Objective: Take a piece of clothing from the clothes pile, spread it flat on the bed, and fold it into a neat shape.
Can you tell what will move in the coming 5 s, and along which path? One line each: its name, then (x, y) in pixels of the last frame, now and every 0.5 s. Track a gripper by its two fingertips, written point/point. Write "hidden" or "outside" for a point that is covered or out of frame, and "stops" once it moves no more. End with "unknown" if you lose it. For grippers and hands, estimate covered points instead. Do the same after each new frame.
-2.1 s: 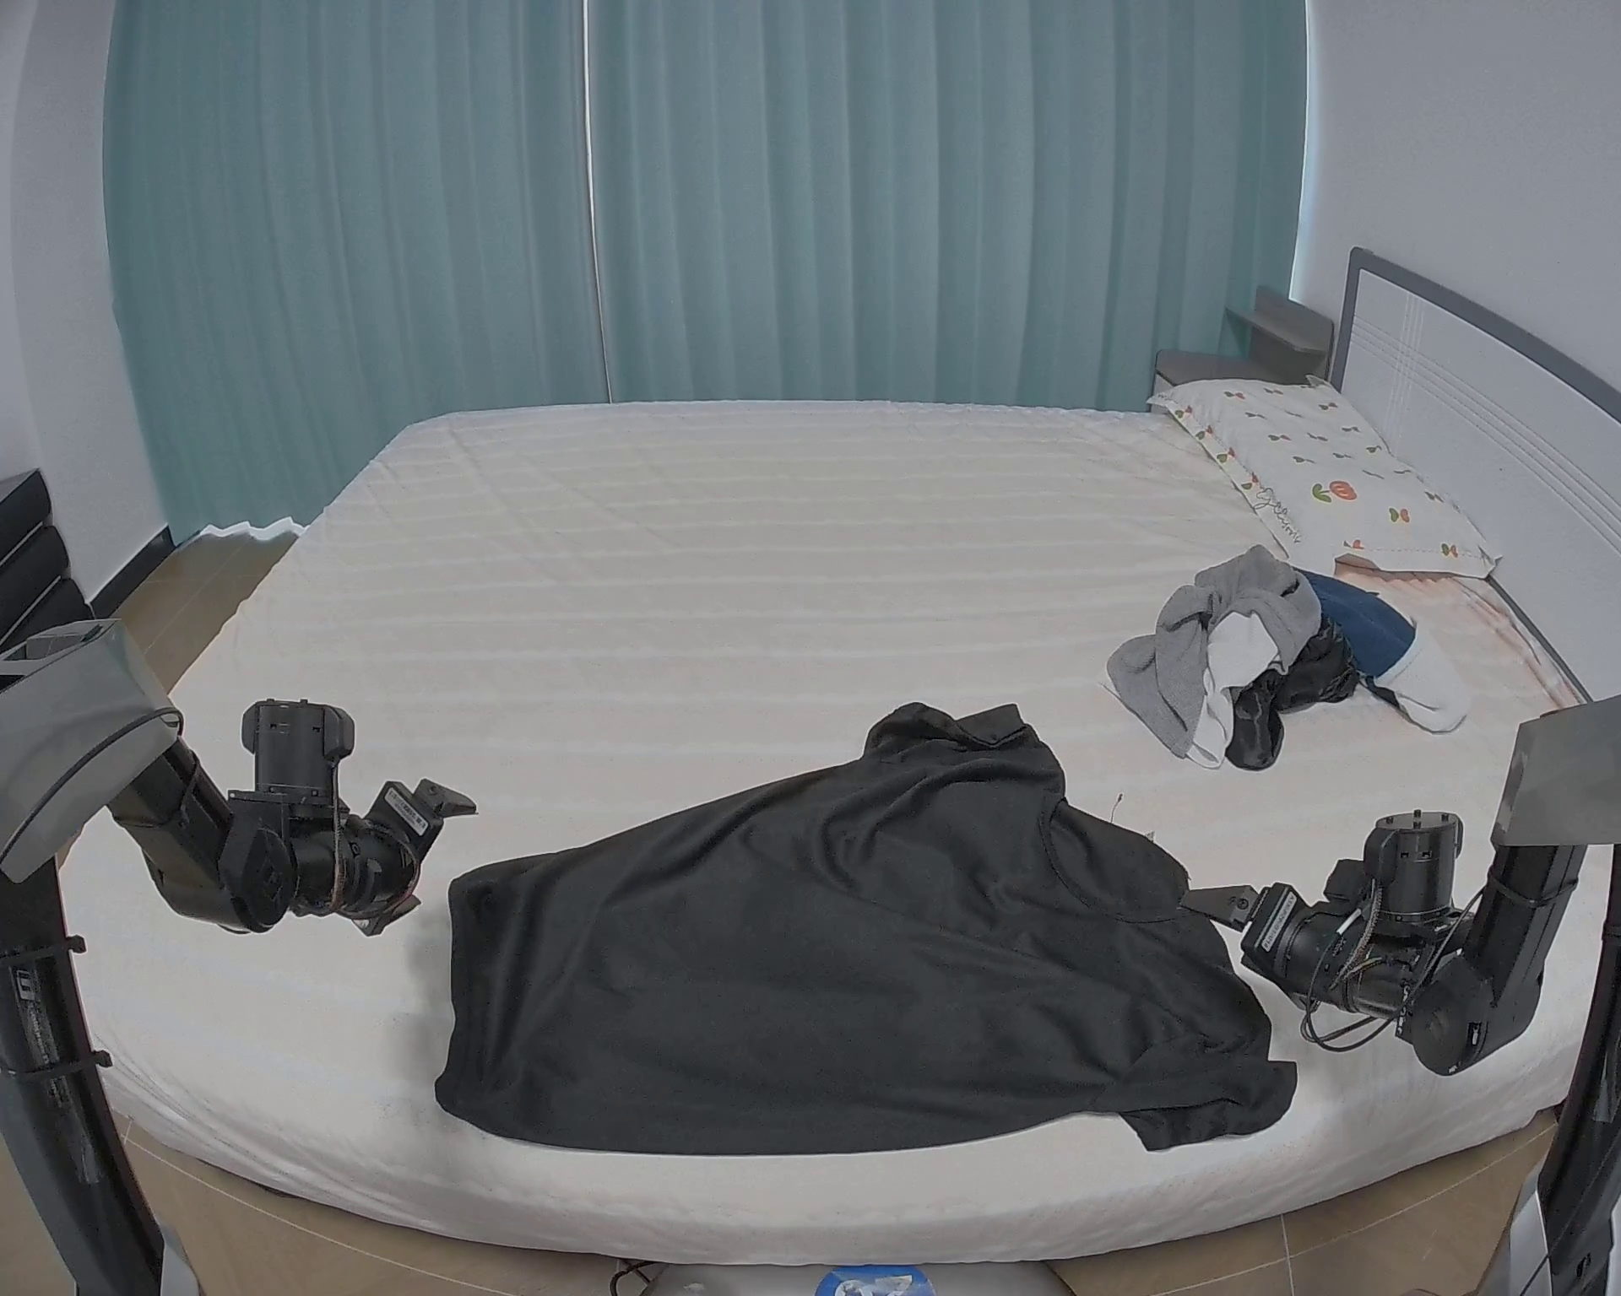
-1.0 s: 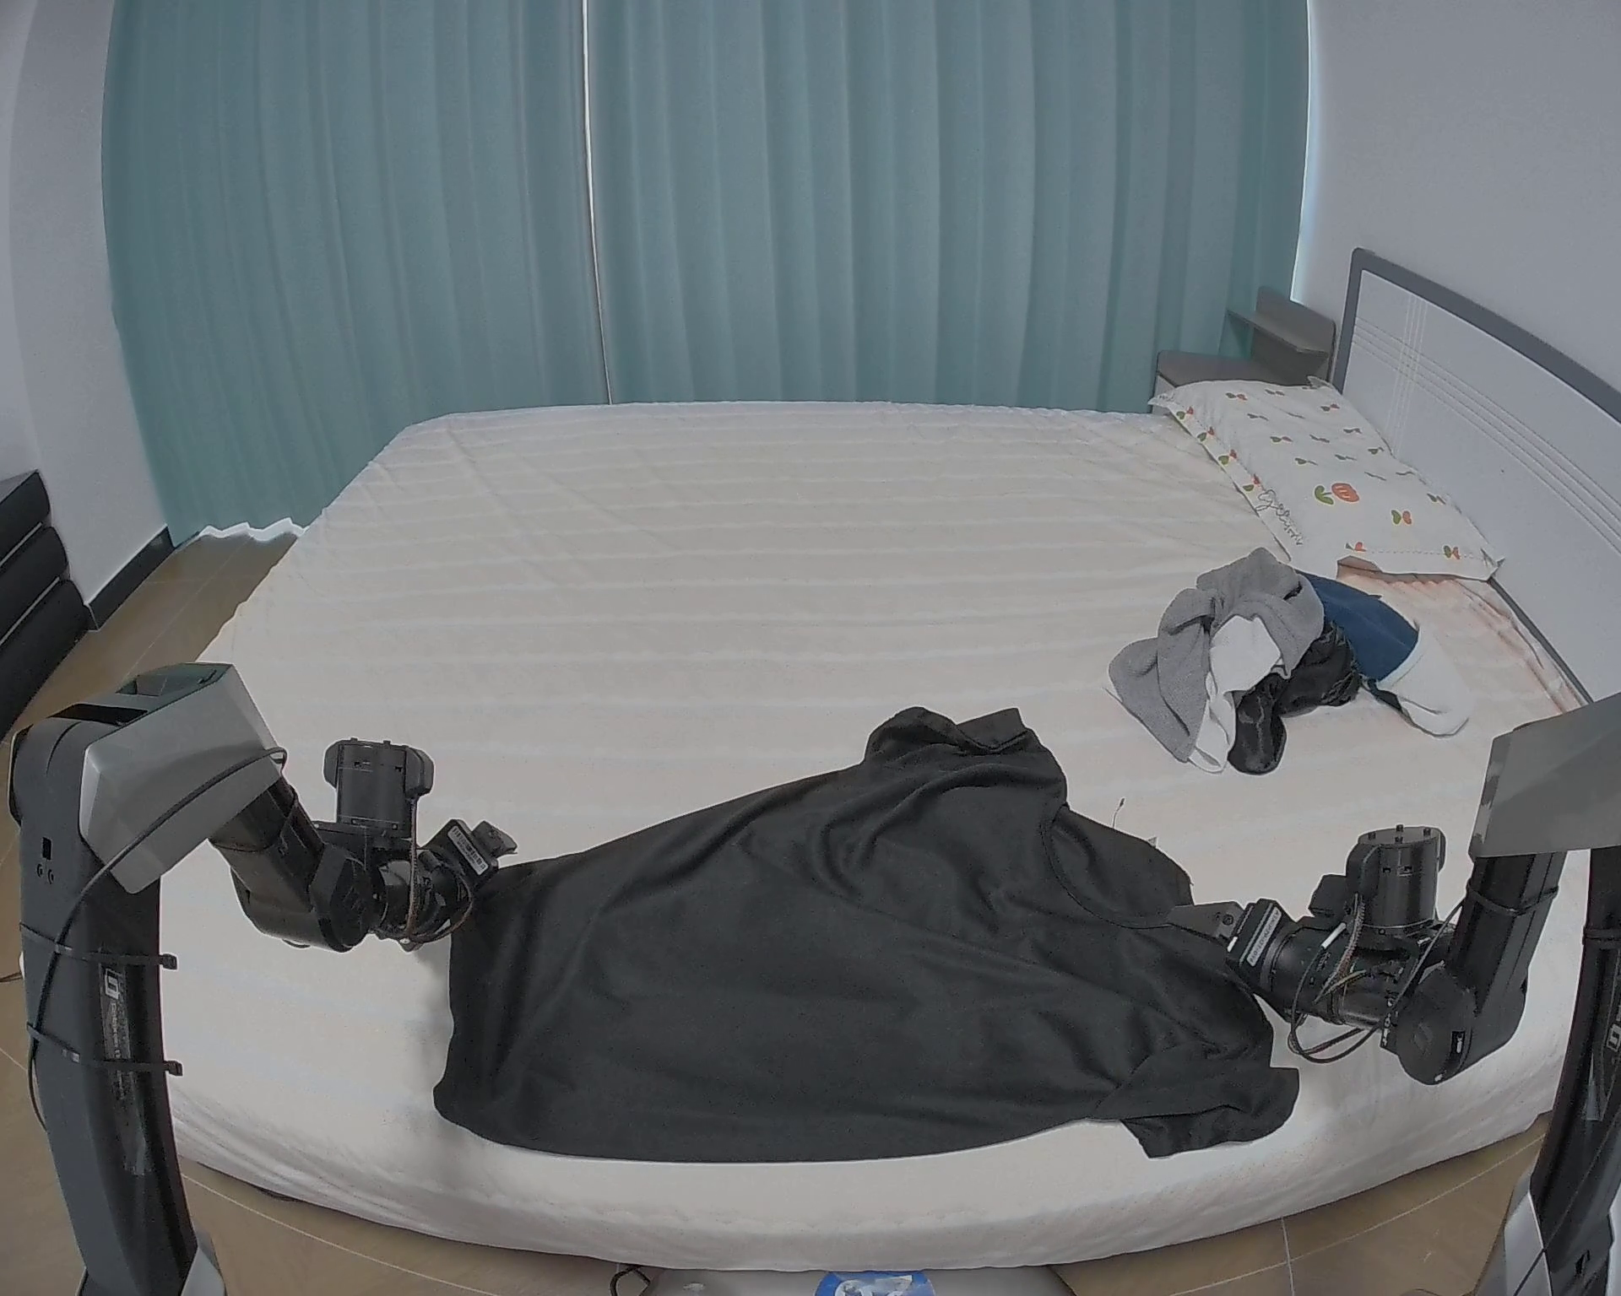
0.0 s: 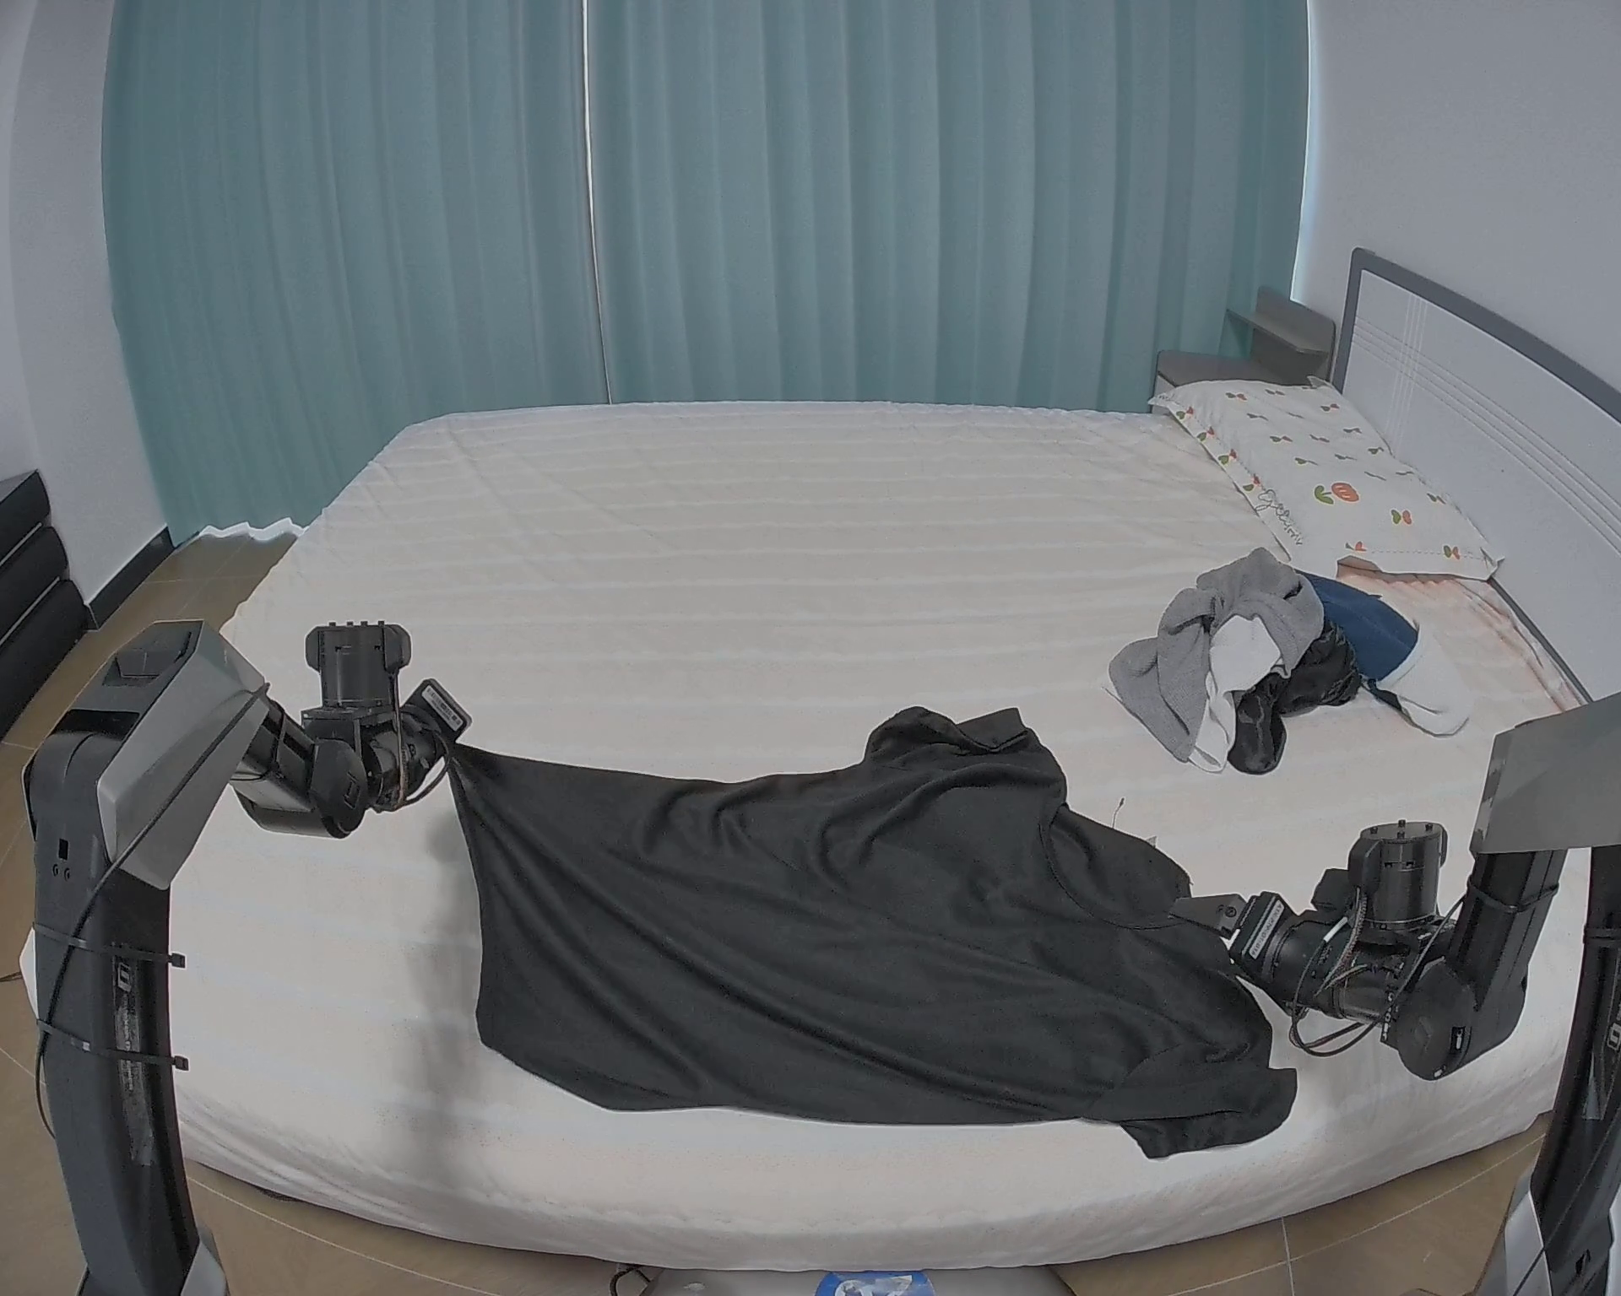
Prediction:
robot's left gripper: (438, 731)/(442, 727) (440, 740)/(455, 720) (421, 822)/(477, 750) (442, 923)/(495, 841) (453, 955)/(507, 872) (453, 961)/(508, 879) (451, 972)/(510, 894) (476, 1016)/(552, 958) (498, 1046)/(590, 1014) (504, 1042)/(600, 1032) (516, 1031)/(522, 1031)
robot's right gripper: (1180, 898)/(1237, 955) (1182, 874)/(1236, 934) (1182, 856)/(1235, 913) (1162, 787)/(1215, 849) (1141, 817)/(1174, 853) (1202, 791)/(1205, 794) (1214, 752)/(1250, 809) (1209, 820)/(1259, 893) (1205, 853)/(1244, 935) (1193, 885)/(1235, 965) (1196, 889)/(1239, 968)

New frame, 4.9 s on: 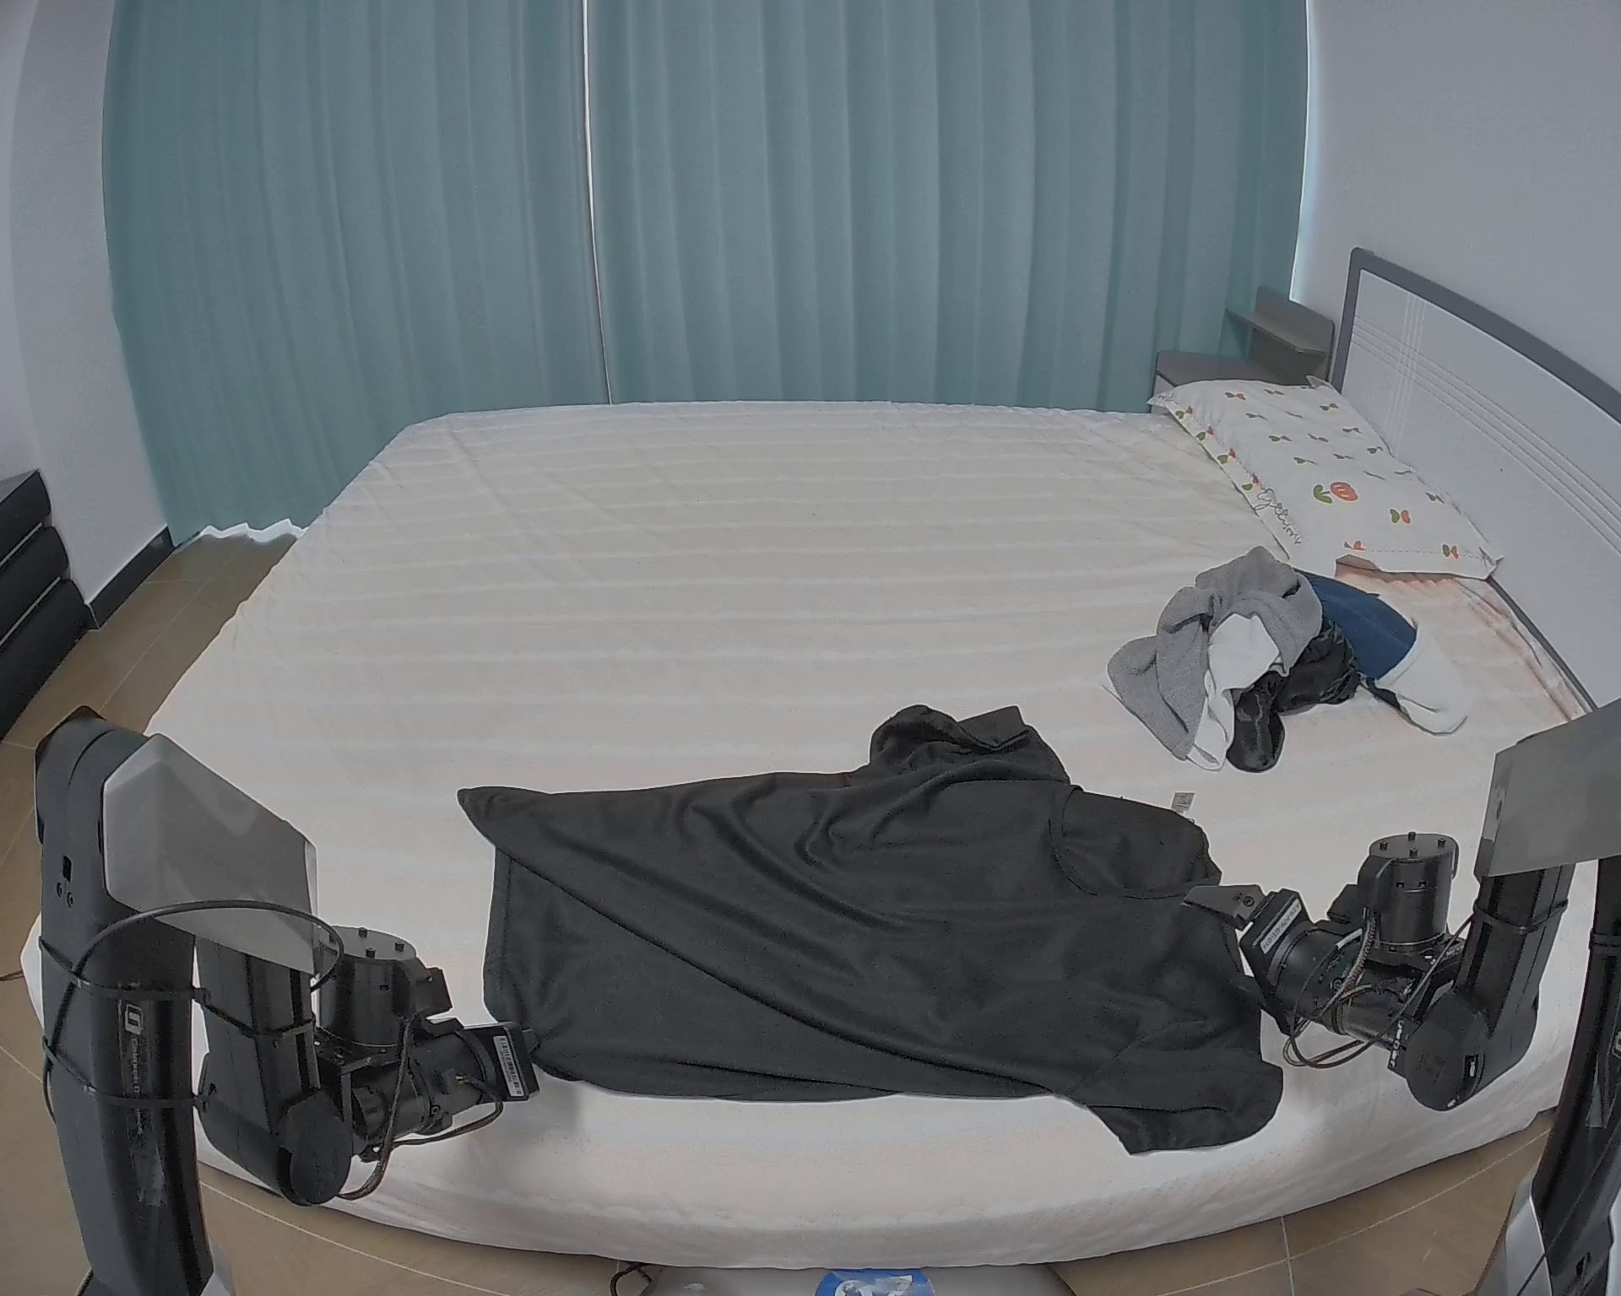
black T-shirt: (884, 929) (870, 932) (854, 932) (850, 936) (830, 960) (824, 973) (822, 977) (821, 977) (826, 971) (835, 960) (843, 949)
robot's left gripper: (524, 1034)/(530, 1033) (479, 1038)/(485, 1038) (437, 1032)/(443, 1033) (432, 1030)/(437, 1030) (386, 1053)/(392, 1054) (380, 1093)/(386, 1094) (361, 1070)/(462, 1068) (391, 1002)/(479, 966) (394, 1015)/(479, 976) (435, 981)/(439, 978) (430, 934)/(434, 931)
robot's right gripper: (1195, 887)/(1237, 967) (1191, 931)/(1250, 991) (1176, 1015)/(1248, 1052) (1201, 1093)/(1205, 1093) (1223, 1140)/(1228, 1140) (1221, 1143)/(1226, 1142) (1180, 1084)/(1263, 1090) (1170, 1040)/(1246, 1065) (1162, 1027)/(1237, 1055) (1190, 1010)/(1194, 1012) (1208, 924)/(1212, 926)

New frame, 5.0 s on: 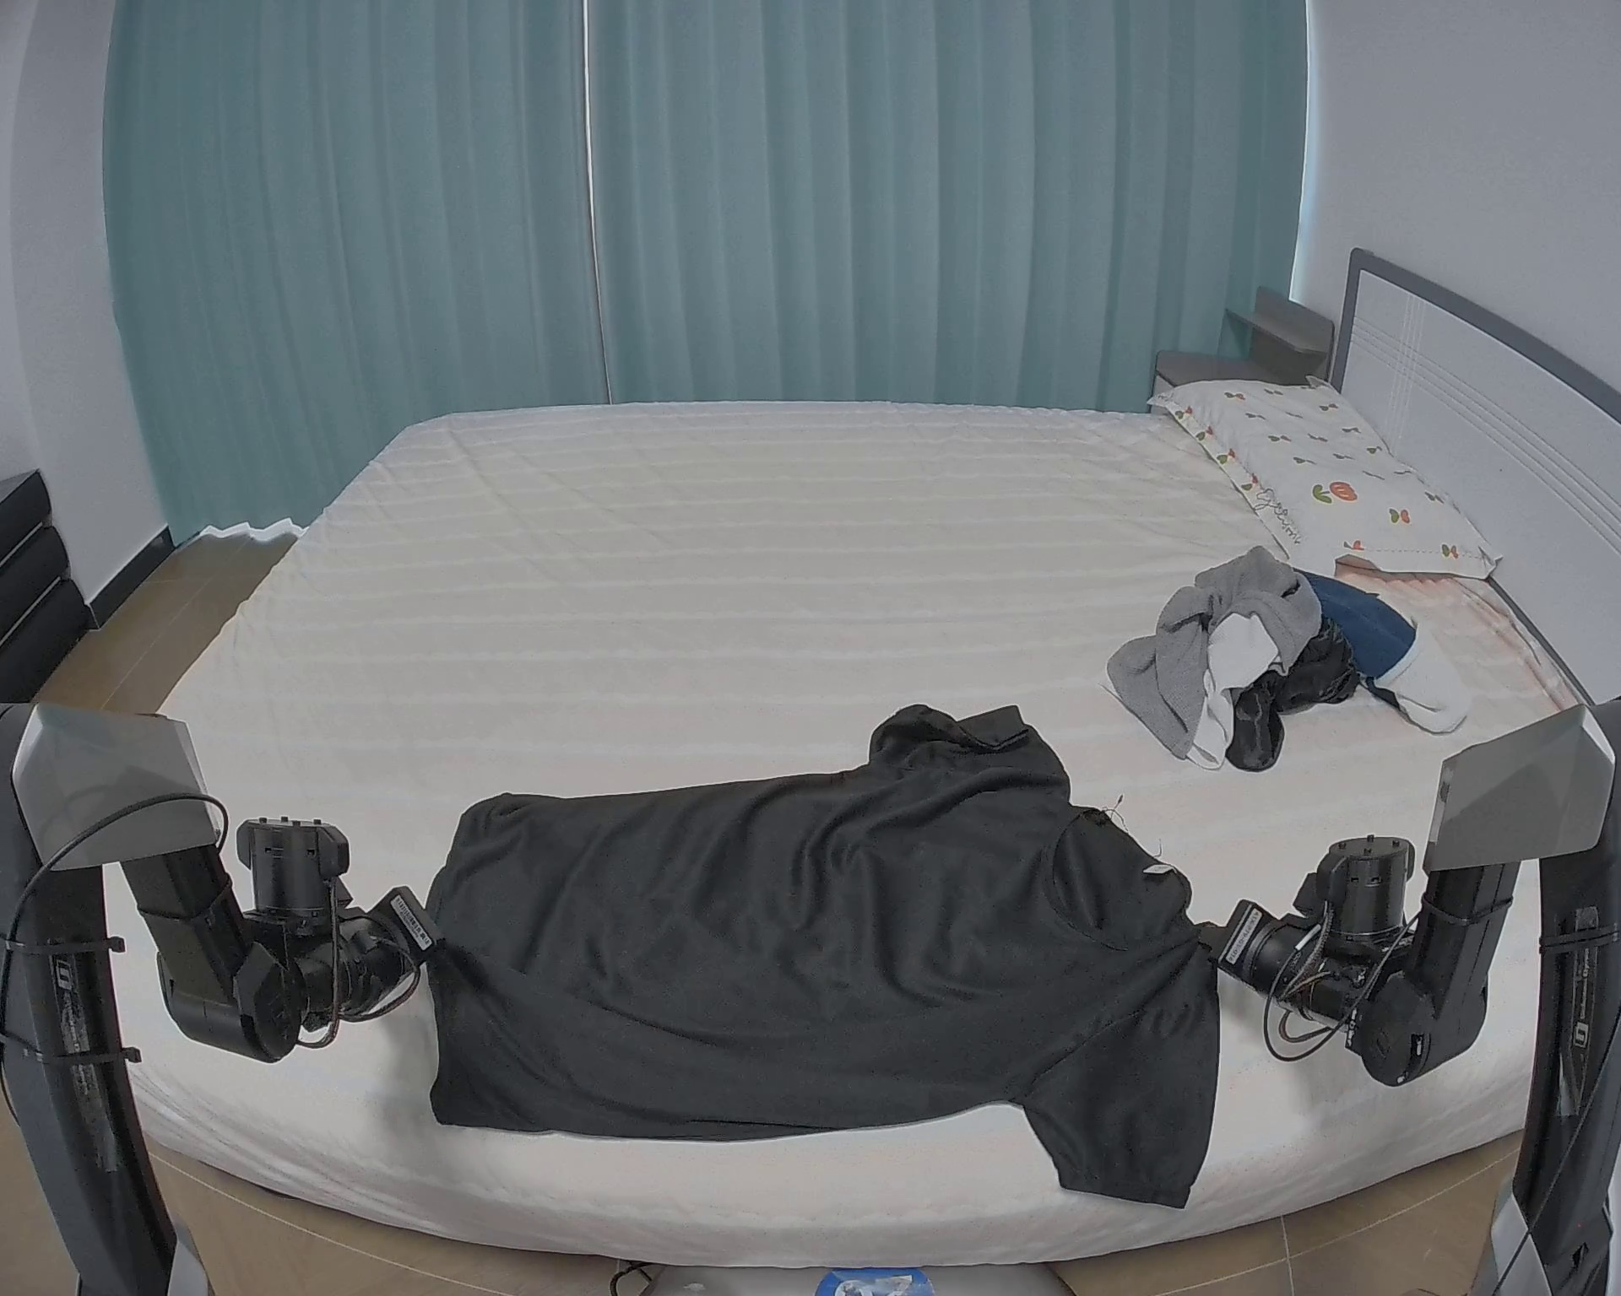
black T-shirt: (843, 949) (843, 947) (843, 947) (841, 947) (841, 947) (841, 947) (830, 947) (824, 945) (823, 952) (823, 949) (816, 929)
robot's left gripper: (430, 934)/(434, 931) (434, 938)/(438, 934) (412, 969)/(462, 901) (404, 1001)/(461, 956) (429, 1048)/(502, 1028) (466, 1058)/(476, 1056) (440, 1061)/(445, 1060) (412, 1046)/(417, 1046) (393, 1036)/(469, 1020) (400, 1029)/(473, 1006) (403, 1030)/(476, 1001)
robot's right gripper: (1208, 924)/(1212, 926) (1202, 911)/(1209, 917) (1186, 890)/(1242, 946) (1178, 924)/(1234, 978) (1168, 934)/(1226, 987) (1168, 937)/(1227, 990) (1169, 943)/(1227, 995) (1155, 962)/(1217, 1011) (1126, 966)/(1190, 1012) (1165, 970)/(1168, 973) (1203, 908)/(1206, 911)

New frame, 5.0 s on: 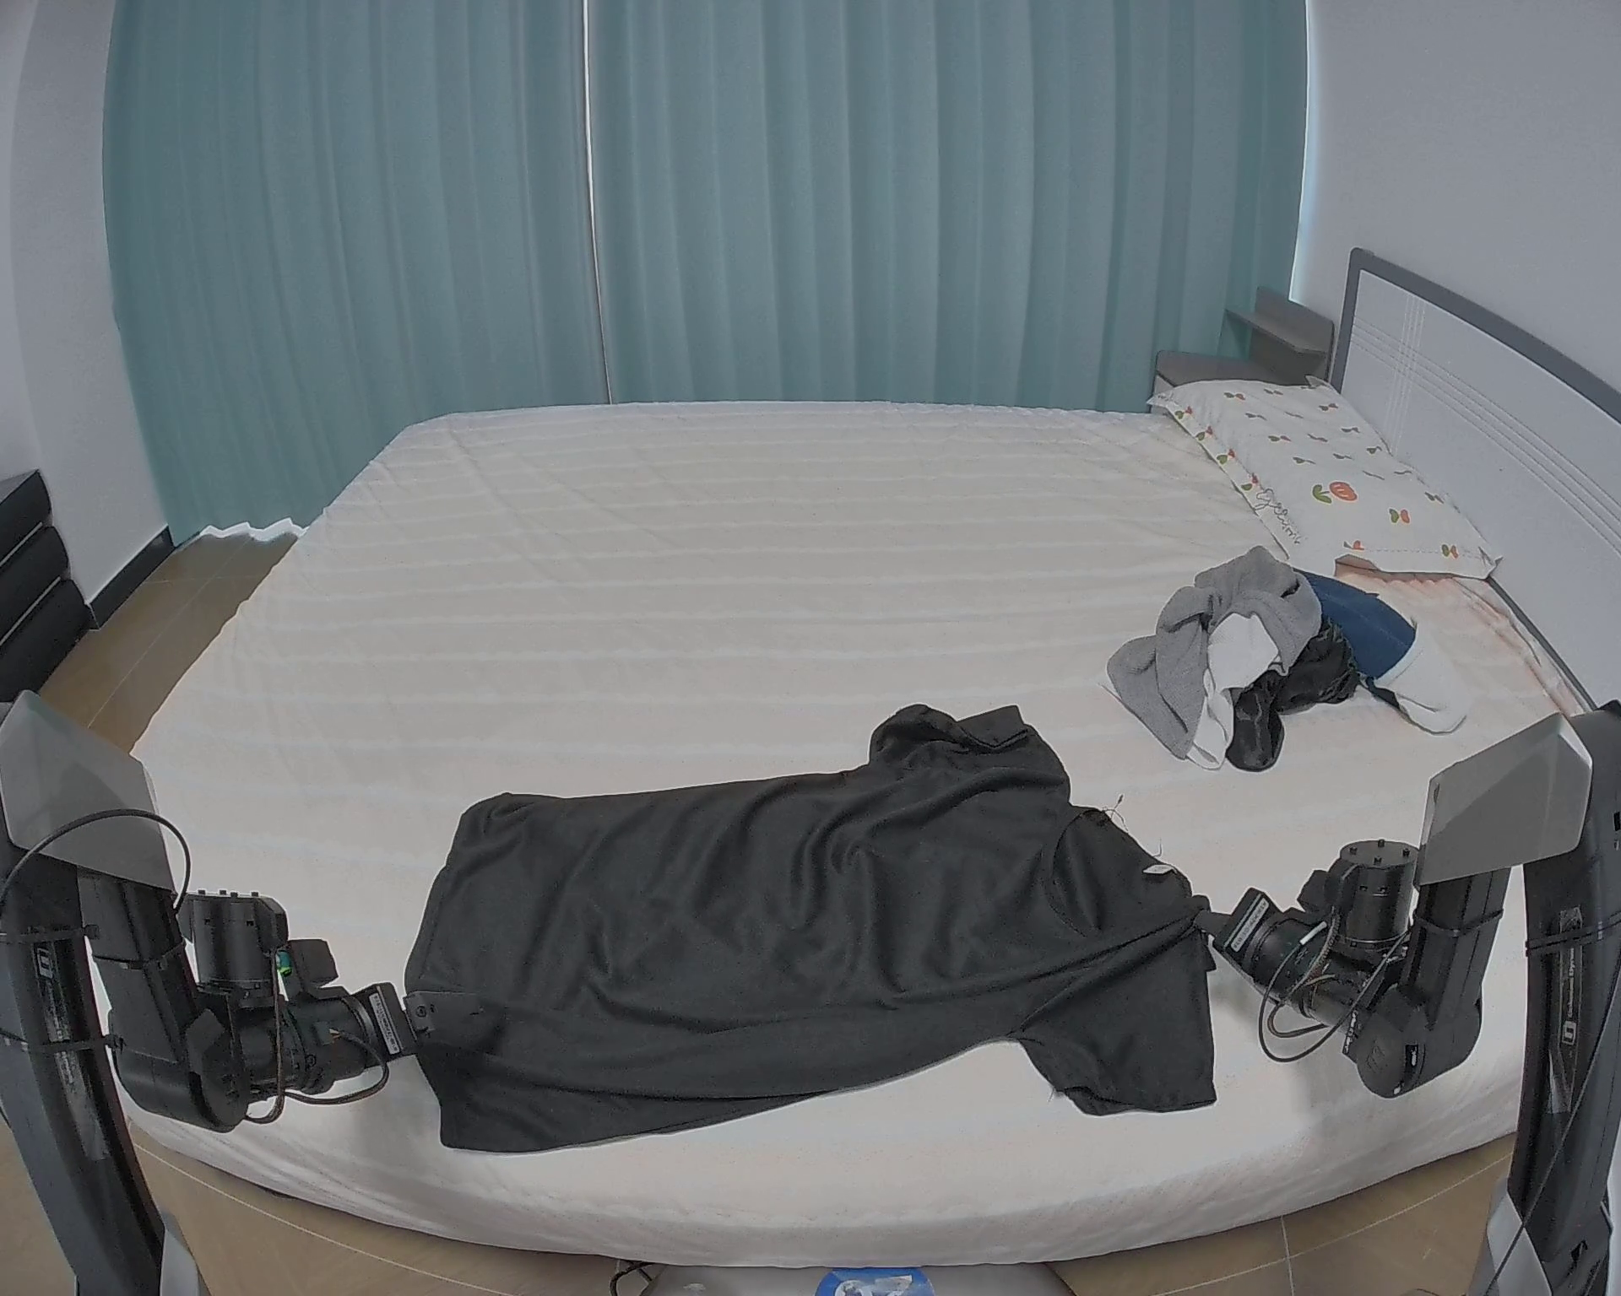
robot's left gripper: (403, 1030)/(476, 1001) (441, 1015)/(508, 989) (457, 913)/(461, 910) (459, 904)/(463, 901) (425, 939)/(485, 879) (431, 1029)/(493, 1000) (454, 1063)/(532, 1046) (487, 1078)/(498, 1075) (484, 1083)/(489, 1082) (473, 1088)/(478, 1085) (469, 1082)/(473, 1080)
robot's right gripper: (1203, 908)/(1206, 911) (1211, 906)/(1214, 909) (1208, 909)/(1211, 912) (1206, 910)/(1209, 913) (1206, 915)/(1209, 918) (1202, 925)/(1205, 928) (1200, 928)/(1203, 931) (1200, 932)/(1206, 938) (1190, 900)/(1246, 957) (1147, 1008)/(1213, 1056) (1162, 1026)/(1178, 1038)

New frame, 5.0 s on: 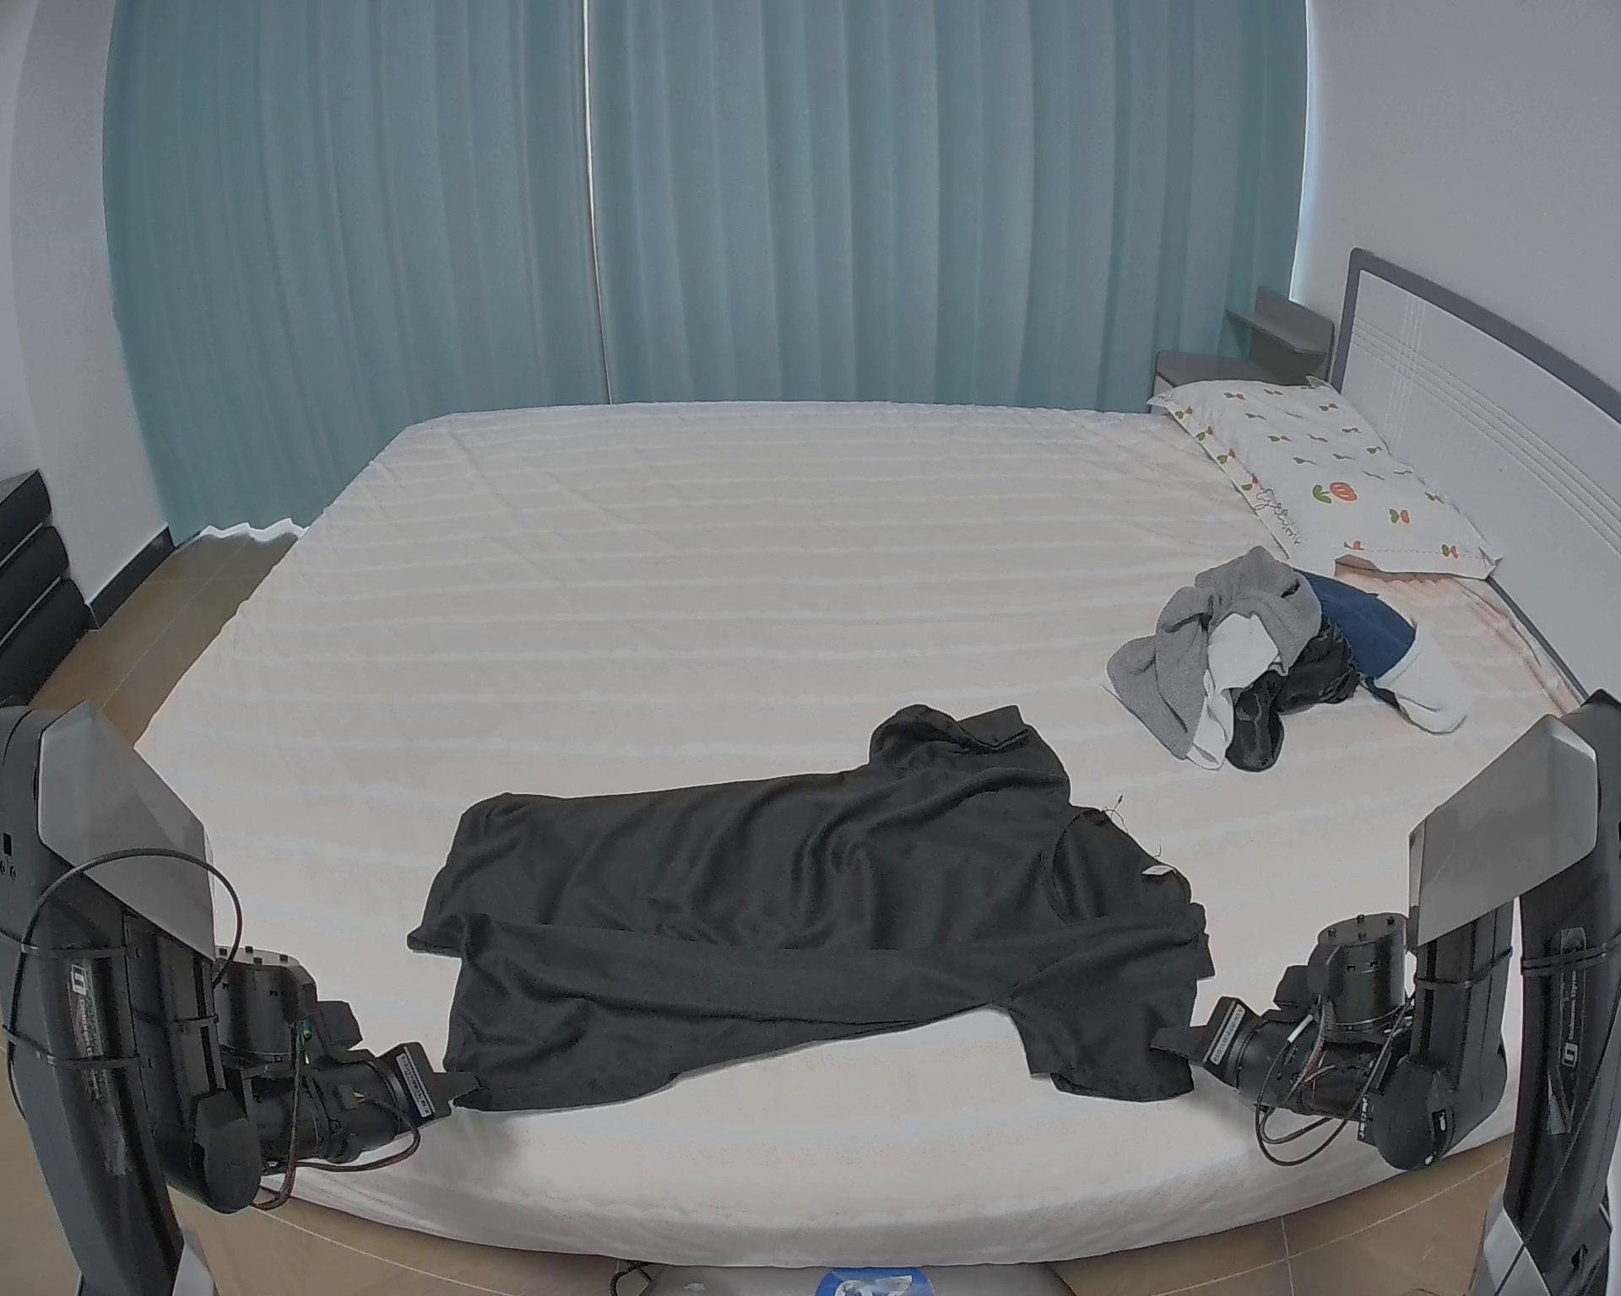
black T-shirt: (818, 906) (831, 932) (826, 959) (813, 989) (810, 999) (810, 1000) (828, 1001) (871, 1007) (897, 1025) (897, 1040) (897, 1038)
robot's left gripper: (469, 1082)/(473, 1080) (419, 1064)/(424, 1061) (359, 1078)/(363, 1077) (337, 1146)/(342, 1147) (358, 1169)/(377, 1171) (352, 1139)/(433, 1133) (346, 1114)/(416, 1094) (348, 1117)/(416, 1094) (379, 1127)/(446, 1097) stops
robot's right gripper: (1162, 1026)/(1178, 1038) (1216, 1079)/(1219, 1082) (1238, 1110)/(1242, 1112) (1236, 1170)/(1241, 1170) (1230, 1163)/(1239, 1163) (1193, 1100)/(1274, 1121) (1188, 1097)/(1264, 1125) (1192, 1043)/(1260, 1083) (1186, 925)/(1248, 974) (1114, 766)/(1178, 833) (1072, 723)/(1136, 793)

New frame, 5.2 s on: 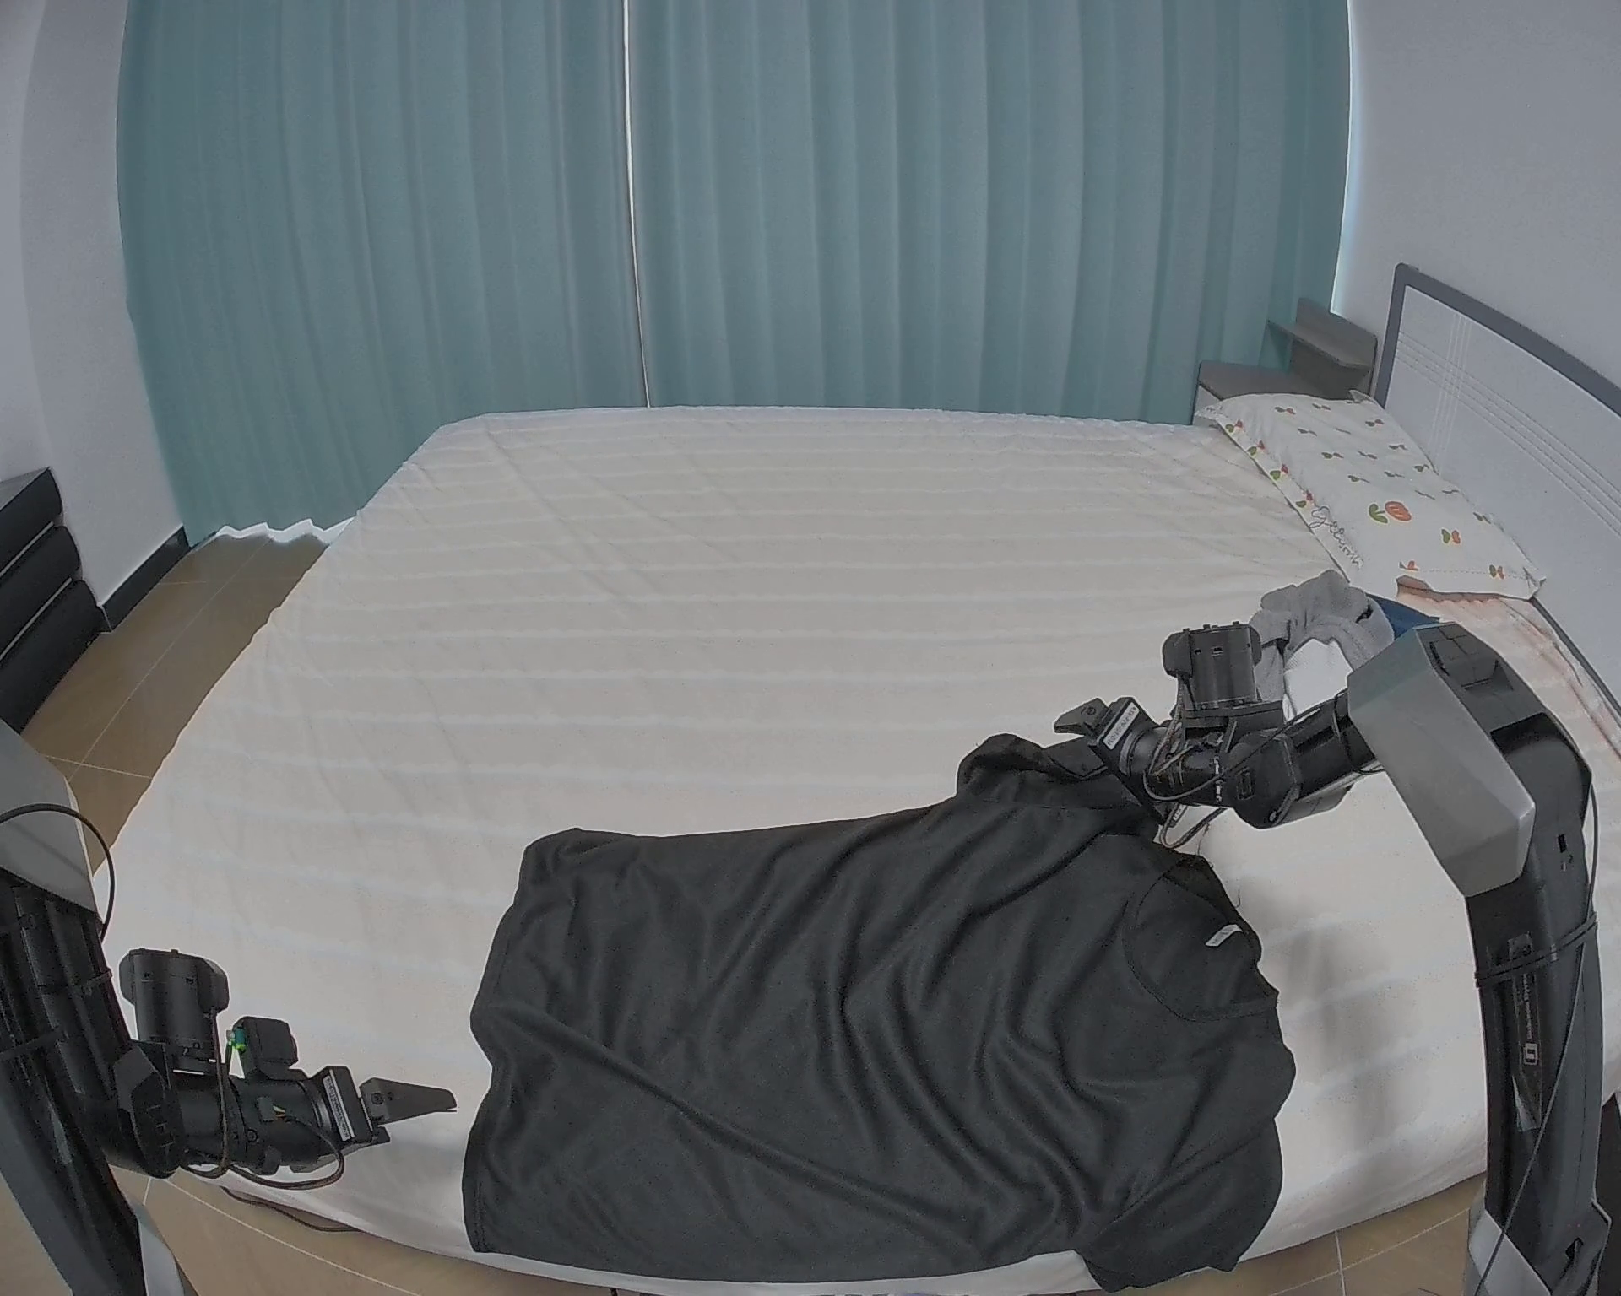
robot's left gripper: (386, 1130)/(451, 1098) (387, 1131)/(451, 1099) (387, 1131)/(451, 1099) (387, 1131)/(451, 1099) (387, 1131)/(451, 1099) (387, 1133)/(452, 1100) (385, 1107)/(446, 1066) (395, 902)/(460, 831) (495, 835)/(571, 776) (518, 835)/(594, 785) (561, 826)/(567, 821)
robot's right gripper: (1065, 716)/(1128, 785) (1079, 734)/(1093, 749) (1092, 665)/(1095, 669) (1054, 697)/(1117, 761) (1048, 727)/(1106, 784) (1096, 650)/(1099, 654) (1134, 647)/(1140, 654) (1117, 691)/(1176, 750) (1118, 713)/(1179, 769) (1107, 714)/(1168, 769) (1098, 718)/(1158, 770)

